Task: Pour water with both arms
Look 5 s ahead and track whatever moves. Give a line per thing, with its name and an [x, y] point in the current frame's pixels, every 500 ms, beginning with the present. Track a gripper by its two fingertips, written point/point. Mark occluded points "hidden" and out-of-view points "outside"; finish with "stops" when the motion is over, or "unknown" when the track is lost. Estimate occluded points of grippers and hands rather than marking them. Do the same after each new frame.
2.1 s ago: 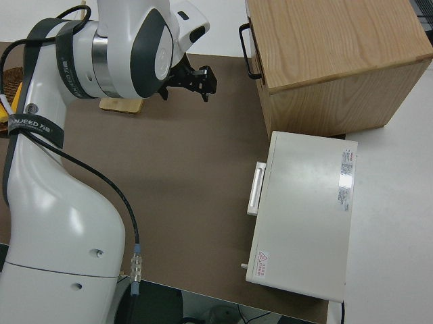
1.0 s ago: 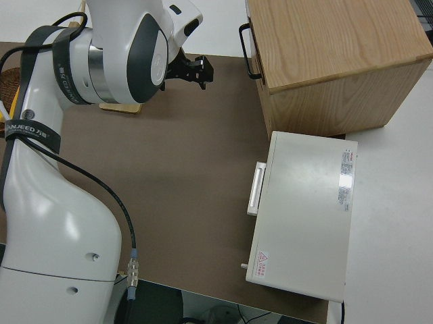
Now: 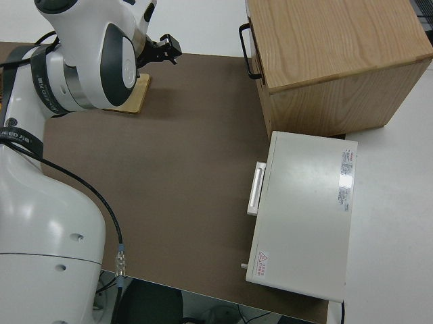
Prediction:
robot's right gripper: [172, 60]/[139, 74] [144, 56]/[118, 77] [137, 62]/[116, 86] [125, 70]/[108, 93] [119, 58]/[103, 80] [126, 59]/[110, 79] [130, 58]/[115, 75] [127, 55]/[114, 72] [126, 54]/[115, 72] [128, 54]/[119, 70] [125, 54]/[118, 67]

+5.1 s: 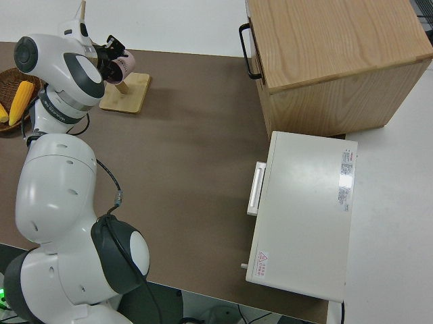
robot's right gripper: [125, 54]/[118, 67] [127, 57]/[121, 67] [126, 60]/[122, 65] [126, 60]/[124, 62] [125, 60]/[124, 61] [125, 60]/[124, 61] [127, 59]/[126, 61] stops

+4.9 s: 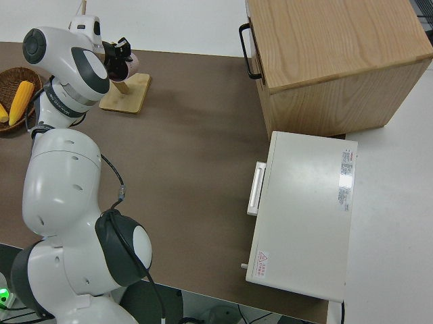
pink mug: [122, 65] [126, 63] [130, 61] [137, 66] [147, 75] [158, 85] [122, 94] [84, 103] [59, 117] [40, 128] hidden
robot's right gripper: [130, 58]/[129, 59] [130, 56]/[129, 57] [136, 52]/[135, 53] [159, 51]/[158, 52] [171, 61]/[169, 62] [172, 84]/[170, 85] [139, 105]/[138, 104] [89, 117]/[88, 116] [56, 126]/[55, 125] [45, 139]/[44, 137] [45, 142]/[44, 140]

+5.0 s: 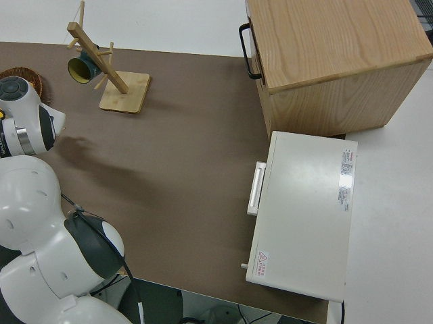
robot's left gripper: outside outside outside outside outside outside outside outside outside outside [4, 156]/outside
robot's right gripper: [45, 142]/[44, 140] [45, 144]/[44, 142] [48, 148]/[43, 140] [48, 148]/[34, 127] [65, 128]/[45, 113] [112, 107]/[84, 103] [162, 99]/[132, 104] [206, 94]/[173, 95] [210, 89]/[174, 89] [202, 86]/[165, 86] [202, 86]/[166, 86]

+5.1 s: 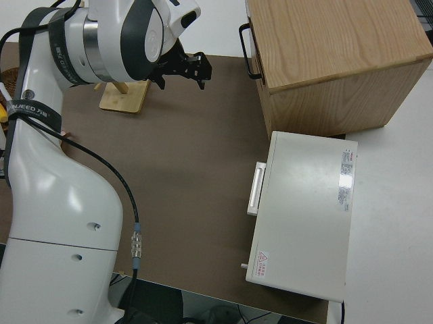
robot's left gripper: [6, 156]/outside [10, 156]/outside [13, 158]/[1, 152] [15, 158]/[3, 153] [14, 160]/[3, 154] [12, 160]/[1, 154] stops

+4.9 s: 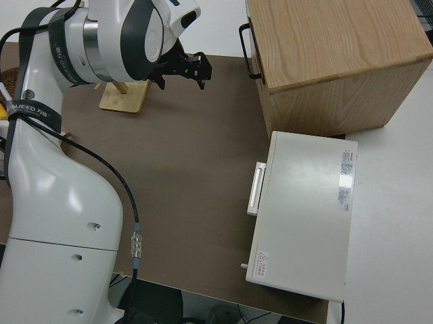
robot's left gripper: [11, 158]/outside [11, 158]/outside [10, 156]/outside [8, 149]/outside outside outside outside outside outside outside outside

